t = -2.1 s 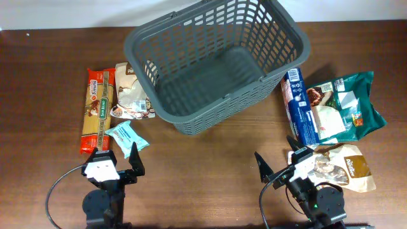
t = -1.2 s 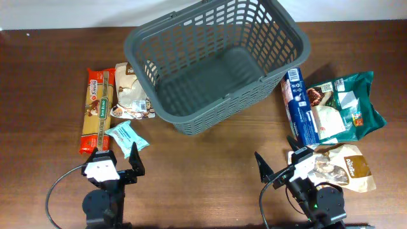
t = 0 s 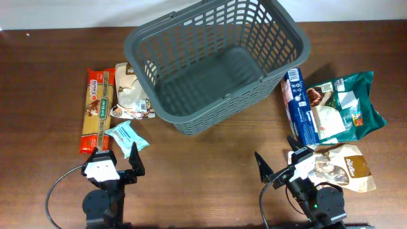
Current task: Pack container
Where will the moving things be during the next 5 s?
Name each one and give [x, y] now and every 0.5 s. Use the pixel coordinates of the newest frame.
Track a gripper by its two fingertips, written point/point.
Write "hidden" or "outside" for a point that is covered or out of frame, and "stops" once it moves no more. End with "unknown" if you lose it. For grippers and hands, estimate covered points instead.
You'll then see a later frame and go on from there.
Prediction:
gray plastic basket: [216, 64] [216, 64] [216, 64] [216, 64] [217, 64] [219, 65] [220, 66] [223, 67] [226, 68] stops
robot's left gripper: [100, 149]/[133, 144] [100, 149]/[133, 144] [100, 149]/[133, 144] [100, 149]/[133, 144] [100, 149]/[133, 144] [100, 149]/[133, 144] [100, 149]/[133, 144] [100, 149]/[133, 144] [100, 149]/[133, 144] [105, 141]/[139, 140] [106, 111]/[145, 122]
robot's right gripper: [258, 153]/[286, 138] [263, 147]/[279, 145] [253, 141]/[277, 136] [272, 54]/[274, 54] [269, 40]/[269, 40] [275, 60]/[275, 60] [266, 75]/[266, 75] [254, 88]/[254, 88] [285, 63]/[285, 63] [324, 73]/[324, 73] [335, 77]/[335, 77]

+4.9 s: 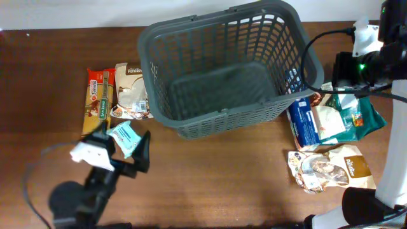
gray plastic basket: [228, 69] [228, 69] [227, 69] [226, 69] [221, 70] [206, 72] [202, 73] [206, 77] stops
robot's left gripper: [112, 125]/[148, 134] [141, 57]/[179, 78] [182, 58]/[182, 58] [161, 68]/[161, 68] [148, 72]/[148, 72] [139, 66]/[139, 66] [149, 50]/[151, 51] [133, 52]/[135, 53] [127, 48]/[129, 49] [81, 65]/[95, 66] [69, 70]/[111, 73]
robot's right gripper: [335, 77]/[335, 77] [335, 77]/[335, 77] [335, 77]/[335, 77] [335, 77]/[335, 77] [335, 78]/[335, 78] [311, 76]/[311, 76] [267, 93]/[267, 93] [269, 108]/[269, 108] [289, 80]/[289, 80] [376, 74]/[376, 74] [377, 99]/[406, 119]

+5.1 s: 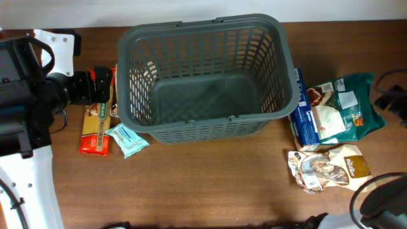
dark green bag: [344, 108] [342, 107] [334, 99] [334, 79] [305, 37] [246, 44] [229, 59] [230, 77] [232, 87] stops
robot's right gripper: [376, 103]/[403, 123] [346, 110]/[368, 124] [340, 109]/[341, 109] [373, 74]/[374, 74] [344, 16]/[345, 16] [251, 40]/[251, 39] [239, 51]/[239, 51] [246, 46]/[264, 22] [365, 53]/[403, 47] [326, 92]/[353, 93] [296, 111]/[319, 109]

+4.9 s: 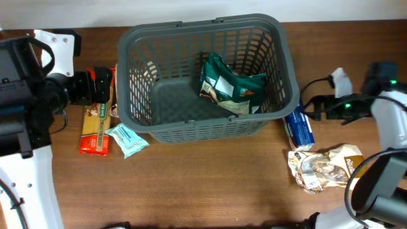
long blue pack: [294, 110] [294, 110] [294, 110] [303, 105] [331, 70] [308, 22] [208, 62] [200, 106] stops
robot's right gripper: [302, 111]/[325, 109] [284, 115]/[309, 111] [290, 121]/[306, 119] [294, 119]/[304, 119] [334, 72]/[343, 76] [303, 10]/[316, 3] [218, 76]/[224, 55] [219, 85]/[225, 62] [299, 31]/[345, 15] [341, 58]/[379, 74] [333, 105]/[367, 123]

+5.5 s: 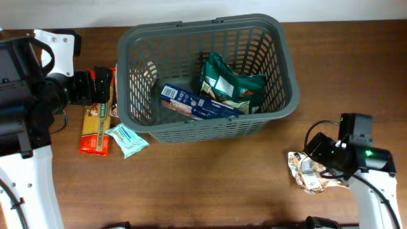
beige and brown pouch: [331, 169] [331, 169] [333, 162] [338, 152] [338, 113] [294, 44] [203, 57] [182, 81] [182, 90] stops
robot's right gripper: [311, 148]/[337, 170] [318, 155]/[336, 182] [319, 155]/[330, 175] [324, 157]/[329, 165] [349, 104]/[355, 112] [295, 16]/[307, 18] [196, 55]/[207, 49] [181, 76]/[191, 60] [196, 67]/[216, 52] [270, 85]/[300, 77] [294, 160]/[329, 150]

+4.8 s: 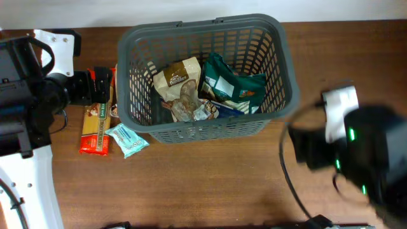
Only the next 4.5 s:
robot's left gripper: [69, 70]/[111, 73] [70, 70]/[111, 73] [70, 70]/[111, 73] [38, 59]/[84, 55] [10, 76]/[50, 69] [55, 97]/[87, 93] [89, 113]/[117, 111] [89, 118]/[117, 116] [97, 117]/[107, 116] [96, 116]/[101, 116]
robot's right gripper: [291, 133]/[324, 125] [297, 176]/[337, 164] stops

